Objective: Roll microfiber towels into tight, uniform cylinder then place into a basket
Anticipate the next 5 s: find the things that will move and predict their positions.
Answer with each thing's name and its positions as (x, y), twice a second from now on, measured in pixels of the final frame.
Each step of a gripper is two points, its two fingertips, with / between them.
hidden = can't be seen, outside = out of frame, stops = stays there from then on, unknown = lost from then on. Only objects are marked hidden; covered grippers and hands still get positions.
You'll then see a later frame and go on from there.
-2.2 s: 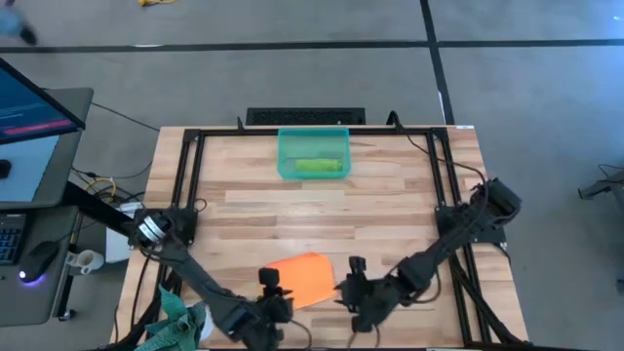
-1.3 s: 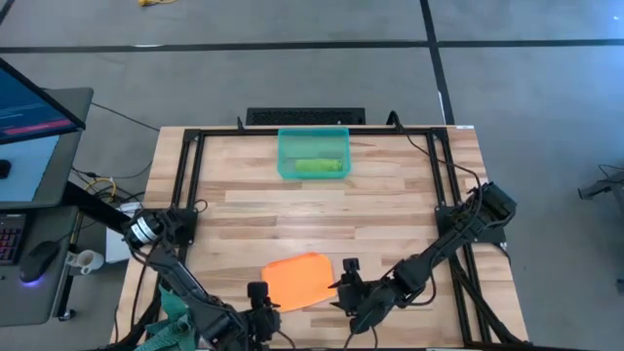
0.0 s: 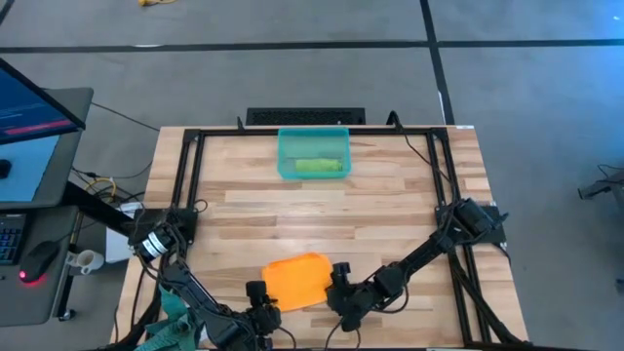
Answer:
orange microfiber towel: (298, 281) (303, 291) (301, 298) (303, 296) (305, 294) (306, 293) stops
robot's left gripper: (276, 298)/(277, 309) (274, 308)/(274, 309) (266, 315)/(266, 316) (267, 315)/(267, 316) (272, 321)/(272, 322) (271, 319)/(271, 321) (266, 314)/(267, 321) (284, 324)/(284, 329) (284, 308)/(285, 313) (276, 296)/(277, 301) (275, 297)/(276, 302)
robot's right gripper: (328, 303)/(326, 288) (330, 313)/(330, 312) (333, 330)/(333, 330) (339, 327)/(339, 326) (341, 314)/(341, 313) (338, 305)/(338, 305) stops

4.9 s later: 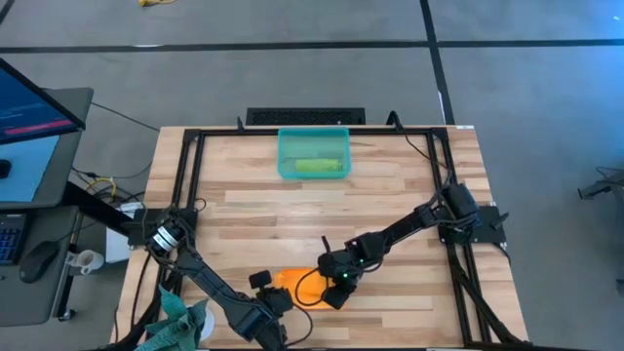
robot's left gripper: (275, 297)/(276, 302) (275, 297)/(276, 302) (275, 297)/(276, 302) (275, 298)/(276, 302) (274, 298)/(276, 302) (275, 297)/(276, 302) (272, 293)/(275, 303) (279, 289)/(282, 300) (291, 286)/(295, 296) (281, 282)/(285, 291) (292, 291)/(295, 301)
robot's right gripper: (336, 309)/(339, 305) (340, 296)/(344, 288) (338, 324)/(335, 311) (331, 317)/(330, 309) (328, 300)/(329, 296) (331, 293)/(332, 290) stops

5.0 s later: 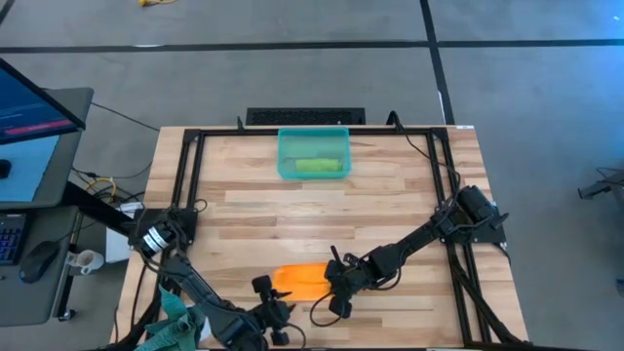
robot's left gripper: (292, 291)/(295, 301) (299, 284)/(302, 293) (297, 286)/(298, 289) (294, 287)/(295, 288) (294, 286)/(295, 287) (294, 286)/(295, 287) (294, 287)/(295, 288) (294, 287)/(295, 288) (293, 286)/(294, 289) (282, 278)/(284, 290) (275, 294)/(276, 305)
robot's right gripper: (331, 294)/(332, 290) (331, 294)/(333, 290) (331, 294)/(332, 290) (331, 295)/(333, 289) (339, 286)/(342, 275) (349, 309)/(349, 295) (337, 310)/(334, 296) (334, 294)/(333, 279) (334, 288)/(334, 281) (334, 286)/(334, 285) (334, 288)/(334, 287)

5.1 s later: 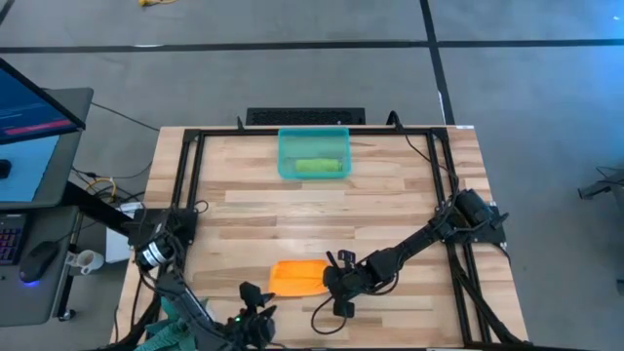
orange microfiber towel: (302, 278) (302, 278) (303, 274) (305, 295) (307, 310) (306, 303) (307, 298) stops
robot's left gripper: (274, 293)/(275, 304) (278, 282)/(280, 293) (276, 273)/(277, 281) (271, 296)/(271, 296) (270, 319)/(270, 319) (268, 320)/(269, 320) (269, 316)/(270, 318) (257, 310)/(258, 315) (286, 302)/(286, 305) (282, 295)/(282, 296) (280, 296)/(280, 297)
robot's right gripper: (334, 288)/(334, 287) (333, 288)/(333, 287) (334, 291)/(334, 290) (338, 311)/(338, 311) (341, 329)/(341, 329) (335, 309)/(335, 308) (331, 298)/(331, 298) stops

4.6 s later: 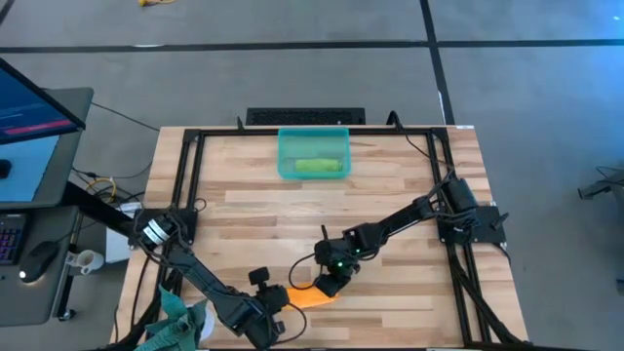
robot's left gripper: (281, 295)/(281, 296) (280, 296)/(280, 297) (279, 296)/(279, 297) (279, 296)/(279, 297) (279, 296)/(279, 297) (280, 294)/(281, 296) (282, 284)/(284, 292) (294, 292)/(297, 300) (285, 292)/(287, 299) (280, 291)/(283, 298) (280, 291)/(283, 298)
robot's right gripper: (330, 299)/(331, 298) (328, 300)/(333, 296) (335, 289)/(337, 277) (323, 311)/(322, 303) (318, 298)/(318, 298) (322, 290)/(322, 290) (321, 287)/(321, 287) (321, 287)/(321, 287) (321, 287)/(321, 287) (320, 288)/(320, 287) (321, 295)/(323, 287)

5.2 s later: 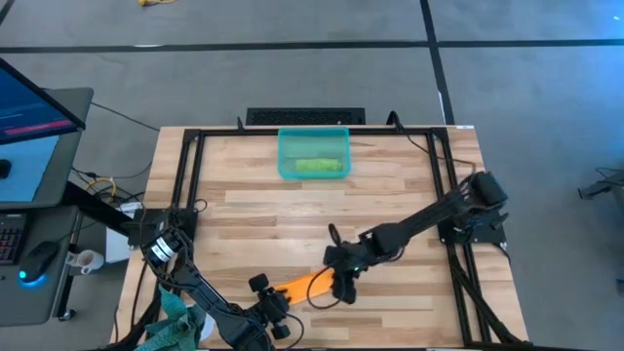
robot's left gripper: (280, 291)/(283, 298) (281, 292)/(283, 299) (282, 293)/(284, 300) (282, 293)/(284, 300) (281, 292)/(284, 299) (261, 285)/(263, 292) (261, 293)/(264, 301) (241, 272)/(244, 285) (245, 267)/(248, 275) (269, 278)/(271, 287) (277, 281)/(279, 296)
robot's right gripper: (330, 290)/(332, 280) (327, 285)/(327, 271) (315, 288)/(314, 271) (318, 293)/(318, 278) (324, 295)/(323, 290) stops

